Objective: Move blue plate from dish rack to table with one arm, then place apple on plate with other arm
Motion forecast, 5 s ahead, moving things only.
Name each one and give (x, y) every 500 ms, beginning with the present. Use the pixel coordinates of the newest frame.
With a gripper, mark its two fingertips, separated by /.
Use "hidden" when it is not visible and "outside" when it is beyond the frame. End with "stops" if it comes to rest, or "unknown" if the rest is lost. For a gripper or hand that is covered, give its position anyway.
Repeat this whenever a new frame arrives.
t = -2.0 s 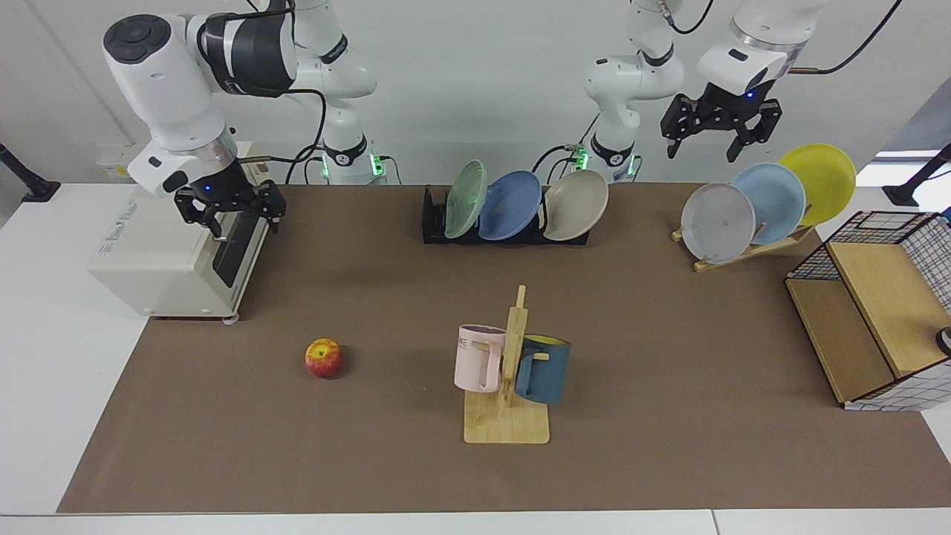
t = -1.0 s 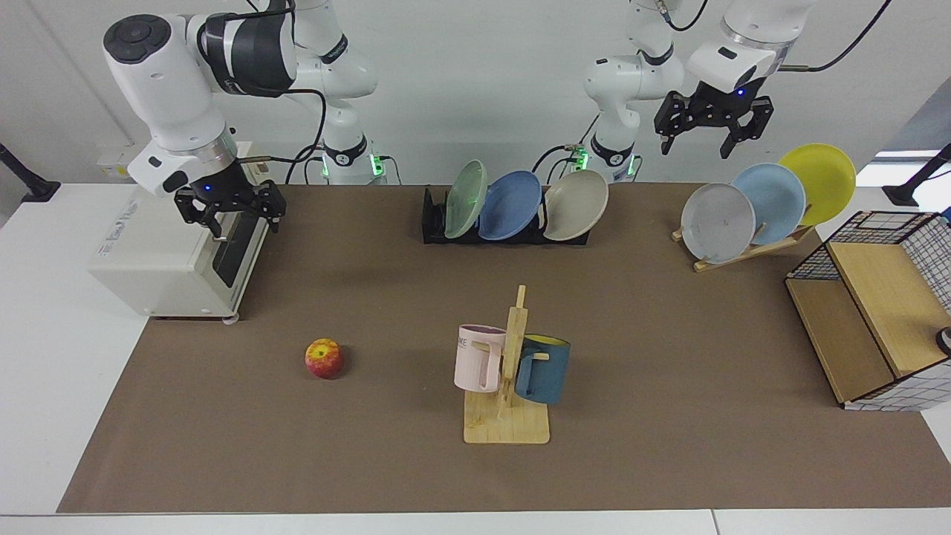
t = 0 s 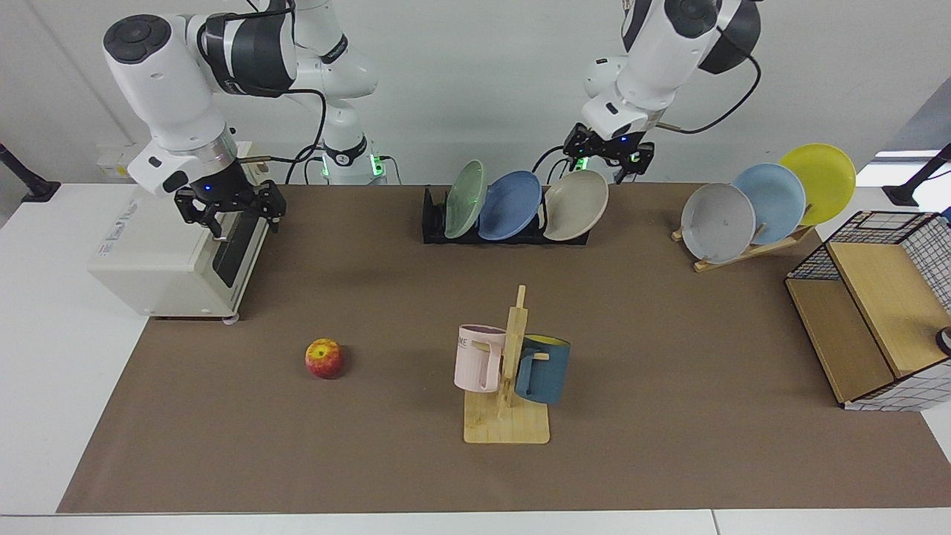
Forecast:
blue plate: (510, 205) (510, 205) (510, 205) (509, 205) (509, 205) (527, 206) (559, 210) (560, 238) (545, 290) (521, 291) (507, 290)
left gripper: (218, 236)/(276, 230) (218, 236)/(276, 230) (218, 236)/(276, 230) (218, 236)/(276, 230) (218, 236)/(276, 230) (218, 236)/(276, 230) (218, 236)/(276, 230) (217, 236)/(275, 230) (215, 237)/(273, 233) (218, 279)/(274, 276) (266, 332)/(317, 327)
right gripper: (569, 174)/(617, 184) (548, 187)/(593, 199) (527, 191)/(566, 205) (511, 191)/(541, 204) (523, 194)/(532, 198) (542, 191)/(550, 195) (574, 196)/(582, 199) (576, 221)/(582, 227) (561, 275)/(566, 281) (538, 275)/(548, 282) (530, 262)/(565, 275)

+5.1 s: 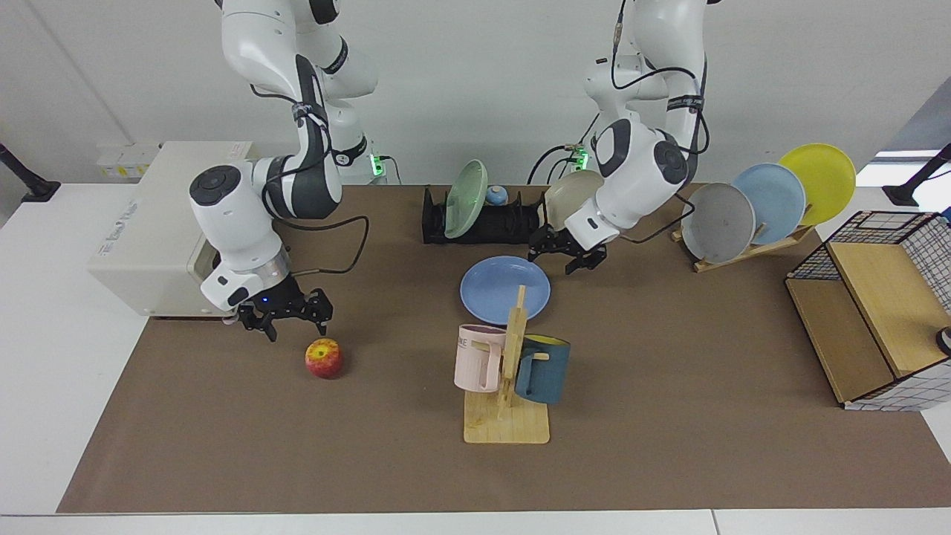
red apple: (324, 358) (324, 358) (324, 358) (324, 358) (338, 357) (416, 339) (489, 312) (512, 298) (509, 289) stops
left gripper: (273, 340)/(324, 334) (293, 367)/(342, 361) (300, 372)/(348, 364) (304, 371)/(349, 366) (322, 367)/(360, 363) (399, 347)/(438, 346) (471, 317)/(508, 317) (497, 304)/(533, 303) (494, 295)/(528, 293) (487, 291)/(525, 288) (460, 301)/(508, 301)
right gripper: (529, 260)/(568, 273) (612, 204)/(664, 213) (648, 185)/(706, 192) (652, 185)/(709, 191) (663, 183)/(721, 187) (664, 181)/(722, 185) (667, 172)/(727, 175) stops

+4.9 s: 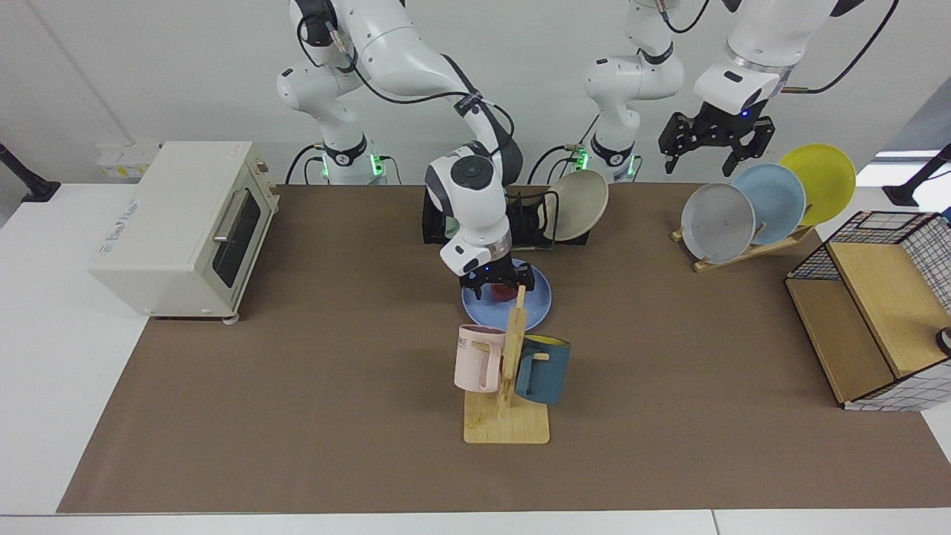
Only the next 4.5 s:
left gripper: (478, 299)/(528, 297) (399, 309)/(446, 315) (304, 281)/(355, 283) (225, 229)/(277, 229) (201, 204)/(255, 203) (205, 205)/(260, 202) (198, 206)/(253, 205) (202, 205)/(257, 202) stops

